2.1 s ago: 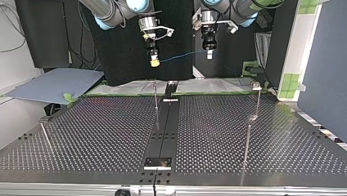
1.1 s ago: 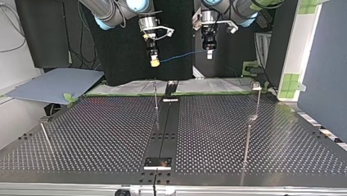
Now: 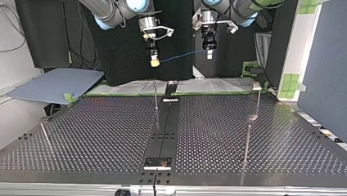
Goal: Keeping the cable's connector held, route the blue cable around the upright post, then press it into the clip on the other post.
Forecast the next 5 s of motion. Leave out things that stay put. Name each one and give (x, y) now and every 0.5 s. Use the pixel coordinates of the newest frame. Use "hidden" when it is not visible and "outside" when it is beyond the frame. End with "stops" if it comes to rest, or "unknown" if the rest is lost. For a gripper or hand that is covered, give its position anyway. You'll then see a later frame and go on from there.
blue cable with connector: (202, 51) (202, 51) (202, 51) (202, 51) (202, 50) (202, 50) (202, 49) (202, 50) (204, 55) (208, 65) (214, 79)
robot's left gripper: (209, 57) (209, 57) (209, 57) (209, 57) (208, 55) (208, 54) (208, 54) (209, 56) (216, 61) (222, 74) (233, 92)
robot's right gripper: (155, 62) (155, 62) (155, 62) (155, 62) (155, 62) (155, 62) (154, 55) (153, 55) (155, 60) (157, 76) (159, 90)

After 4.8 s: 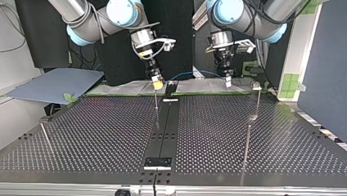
blue cable with connector: (210, 73) (221, 88) (229, 105) (235, 121) (241, 134) (239, 136) (237, 138) (233, 137) (228, 135) (223, 133) (218, 123)
robot's left gripper: (228, 84) (244, 101) (266, 118) (280, 133) (286, 145) (283, 149) (270, 151) (261, 147) (256, 144) (250, 140) (246, 138)
robot's right gripper: (159, 84) (161, 98) (164, 111) (160, 131) (168, 144) (168, 152) (171, 144) (170, 137) (172, 122) (173, 112) (170, 104)

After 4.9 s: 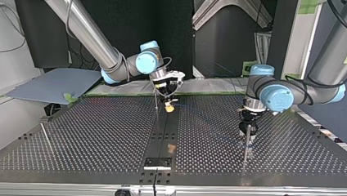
blue cable with connector: (219, 125) (216, 116) (216, 112) (215, 110) (214, 109) (213, 108) (212, 107) (210, 107) stops
robot's right gripper: (170, 106) (170, 96) (170, 88) (169, 80) (166, 74) (162, 70) (156, 68) (152, 66) (149, 60) (145, 60) (137, 62)

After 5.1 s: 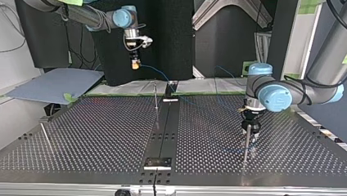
robot's left gripper: (249, 136) (250, 137) (252, 136) (251, 135) (248, 129) (252, 130) (257, 129) (258, 126) (256, 118) (256, 112) (261, 107)

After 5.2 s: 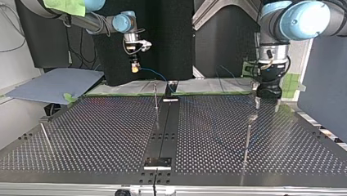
robot's left gripper: (267, 107) (279, 111) (273, 119) (262, 113) (256, 115) (257, 120) (257, 120) (260, 119) (254, 118) (233, 127) (212, 122)

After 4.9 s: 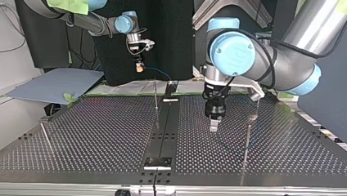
robot's left gripper: (214, 124) (209, 119) (210, 122) (216, 129) (217, 134) (217, 131) (216, 127) (218, 120) (214, 113) (211, 108) (206, 105)

